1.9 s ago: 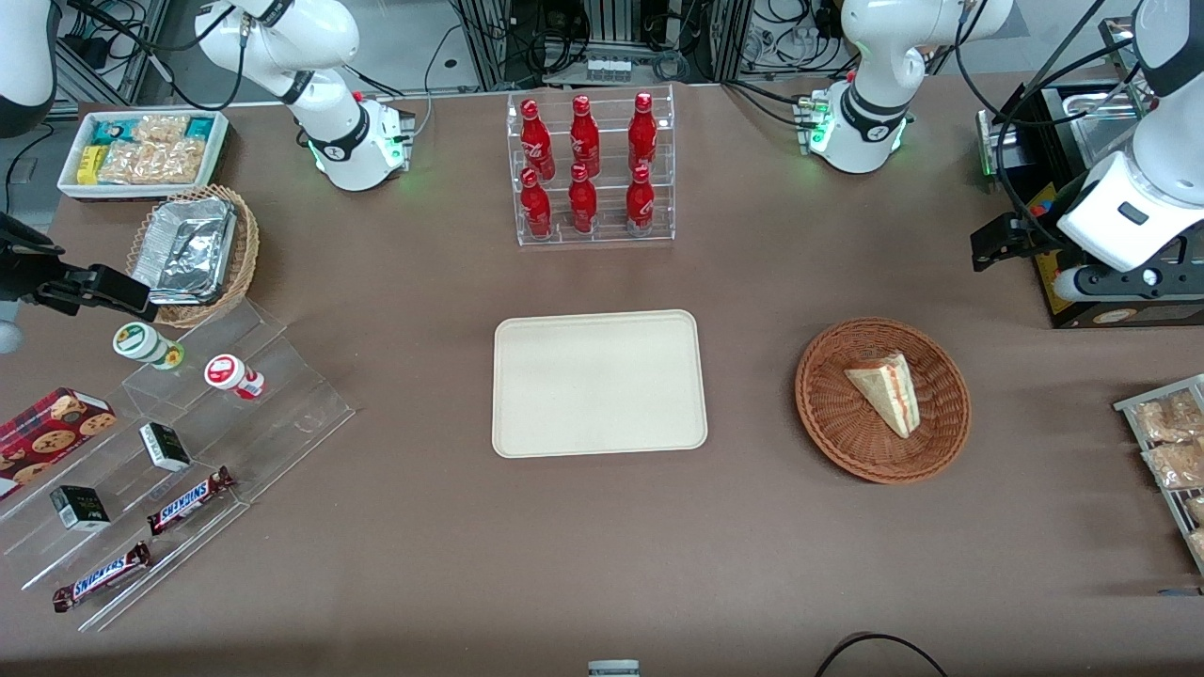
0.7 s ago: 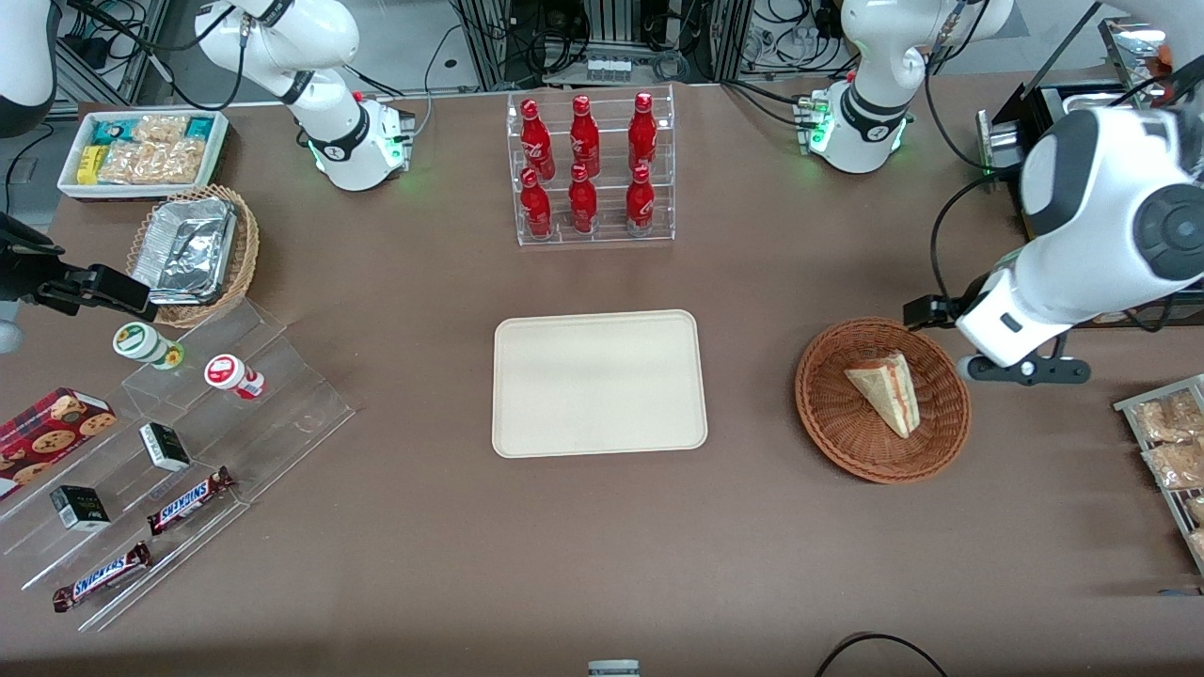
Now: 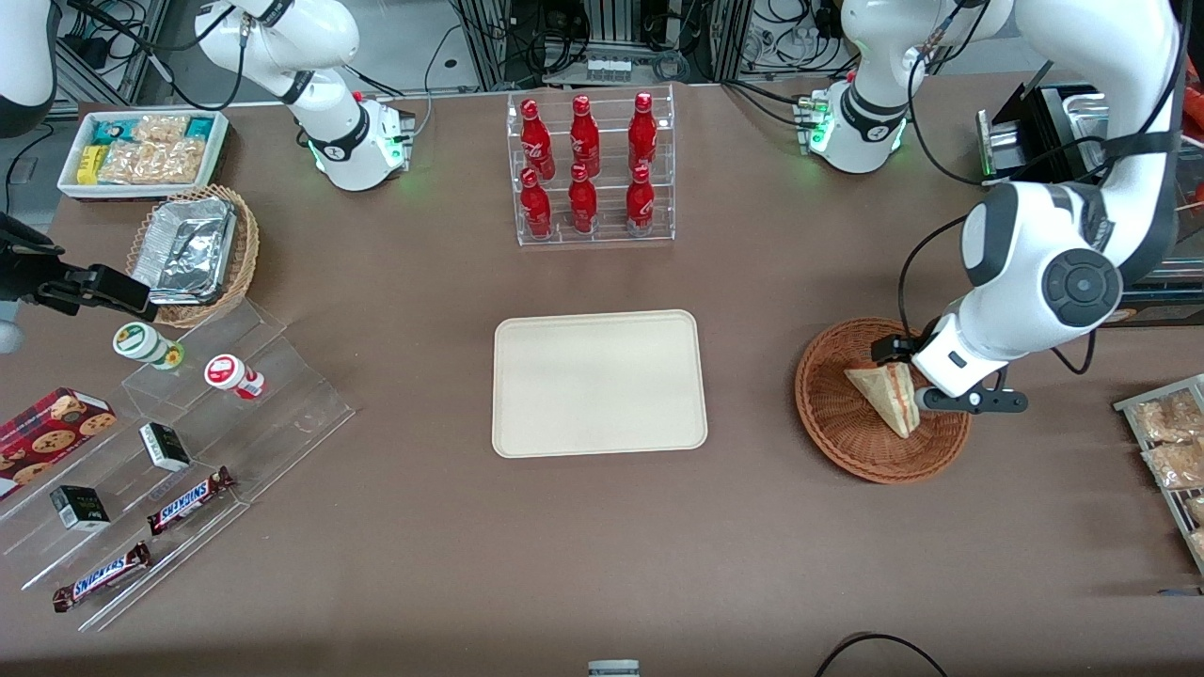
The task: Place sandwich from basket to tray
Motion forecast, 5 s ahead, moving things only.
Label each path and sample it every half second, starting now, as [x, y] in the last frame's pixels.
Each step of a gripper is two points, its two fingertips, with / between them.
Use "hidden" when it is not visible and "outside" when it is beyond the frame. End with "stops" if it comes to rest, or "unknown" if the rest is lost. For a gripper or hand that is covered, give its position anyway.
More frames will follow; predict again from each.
triangular sandwich: [888, 391] [888, 391] [888, 391] [888, 391] [888, 391] [888, 391] [888, 391] [888, 390] [889, 388] [870, 382] [787, 379]
gripper: [881, 361]/[940, 363] [873, 366]/[929, 367] [876, 377]/[927, 362] [879, 383]/[920, 353] [880, 381]/[919, 349] [874, 382]/[912, 351] [870, 390]/[907, 360] [874, 384]/[896, 366] [880, 376]/[890, 369] [877, 369]/[884, 365] [791, 356]/[799, 354]

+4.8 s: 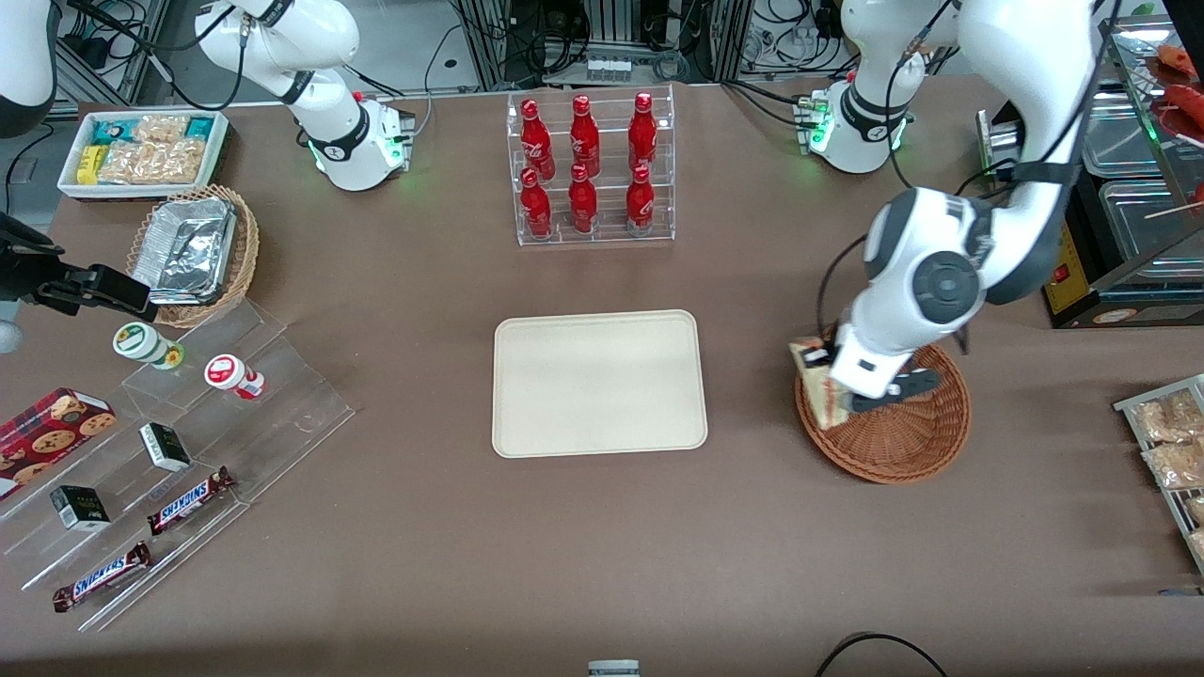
triangular sandwich: [822, 380] [720, 378] [658, 375] [621, 376] [611, 380] stops
gripper: [823, 361]/[832, 358] [718, 346]/[727, 345] [647, 345]/[655, 344] [608, 348]/[616, 347] [605, 358]/[613, 356] [599, 362]/[620, 357] [582, 366]/[632, 352] [603, 349]/[660, 341] [690, 380]/[753, 379] [756, 380]/[821, 373] [834, 345]/[904, 334]

